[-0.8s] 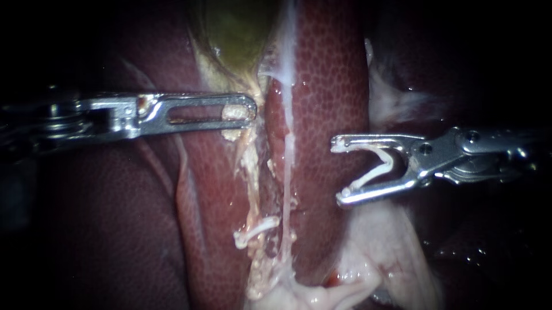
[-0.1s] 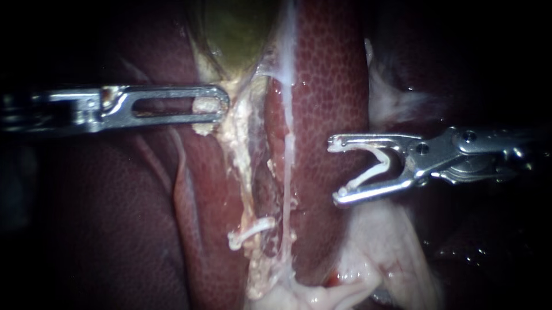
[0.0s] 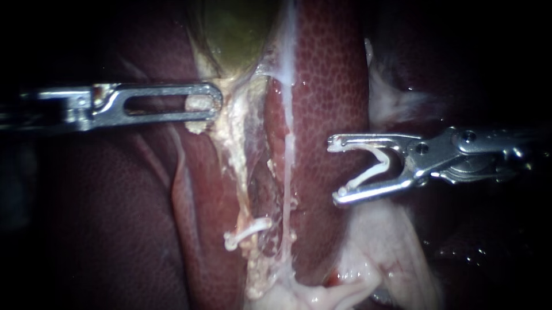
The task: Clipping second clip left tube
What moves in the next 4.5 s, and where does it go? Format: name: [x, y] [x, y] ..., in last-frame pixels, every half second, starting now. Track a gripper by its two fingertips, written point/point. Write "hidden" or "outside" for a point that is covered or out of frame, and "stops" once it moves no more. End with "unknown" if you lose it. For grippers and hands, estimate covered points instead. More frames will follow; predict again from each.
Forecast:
white surgical clip: [362, 164] [349, 170] [328, 178] [276, 198] [257, 210] [243, 220] [235, 229] [228, 236] [229, 234] [229, 232]
pale yellowish duct: [239, 174] [231, 172] [225, 170] stops
closed white surgical clip: [247, 232] [240, 231] [235, 231] [235, 231] [232, 231] [228, 232] stops
left gripper: [222, 98]/[220, 104] [209, 92]/[207, 98] [198, 87]/[197, 94] [198, 87]/[197, 94] [199, 88]/[198, 95] [200, 89]/[199, 96] stops
right gripper: [329, 140]/[334, 200] [316, 146]/[320, 205] [295, 155]/[299, 213] [246, 178]/[250, 234] [228, 188]/[231, 243] [215, 197]/[218, 251] [205, 209]/[210, 261] [198, 218]/[204, 267] [198, 222]/[203, 255] [197, 232]/[198, 242]

